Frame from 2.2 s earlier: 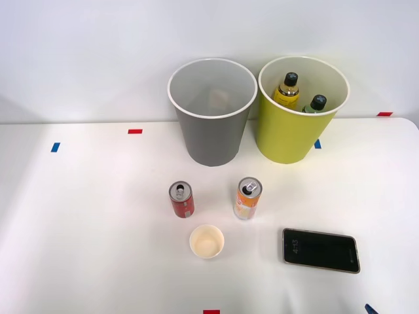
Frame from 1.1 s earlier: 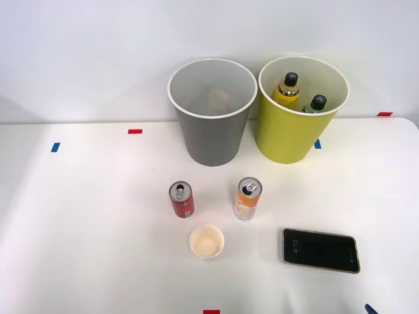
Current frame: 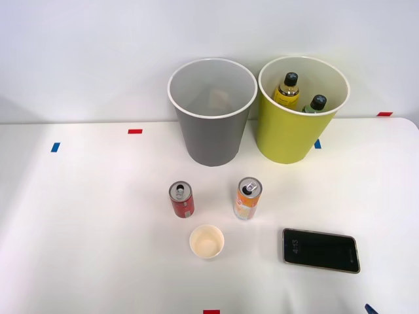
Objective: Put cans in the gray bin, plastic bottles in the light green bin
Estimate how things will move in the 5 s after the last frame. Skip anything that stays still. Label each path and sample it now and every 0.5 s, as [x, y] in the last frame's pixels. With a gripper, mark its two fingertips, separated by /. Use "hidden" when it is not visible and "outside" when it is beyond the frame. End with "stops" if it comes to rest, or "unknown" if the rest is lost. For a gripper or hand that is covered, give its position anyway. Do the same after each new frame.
robot's right gripper: outside/[366, 309] outside/[366, 309] outside/[365, 310] [307, 300]/[364, 292] [285, 266]/[333, 256] [254, 232]/[297, 219] [239, 219]/[280, 204] [230, 203]/[270, 189] [223, 193]/[261, 178] [225, 195]/[263, 180] [234, 189]/[252, 183]

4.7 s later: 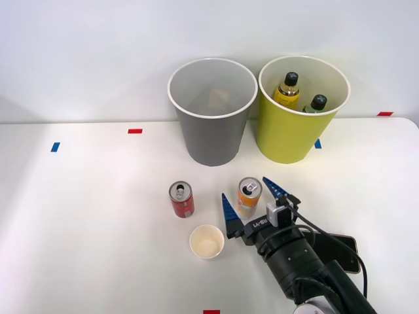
orange and white can: [247, 199] [246, 195] [245, 191] [251, 161] [252, 121] [235, 79] [221, 77] [211, 95] [201, 113] hidden hidden
robot's right gripper: [226, 195]/[262, 180] [238, 186]/[246, 183] [239, 180]/[239, 180] [242, 145]/[242, 144] [244, 107]/[244, 107] [224, 58]/[225, 58] [206, 35]/[207, 34] [197, 30]/[198, 30] [179, 42]/[211, 28] [210, 72]/[251, 54] [266, 115]/[311, 102]

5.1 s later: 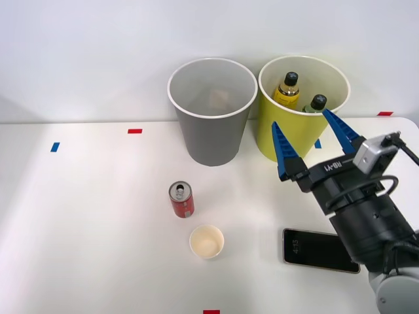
robot's right gripper: [278, 126]/[325, 115] [302, 160]/[348, 159] [307, 174]/[356, 177] [316, 181]/[370, 182] [332, 205]/[383, 206] [345, 262]/[402, 257] [323, 311]/[382, 299] outside stops

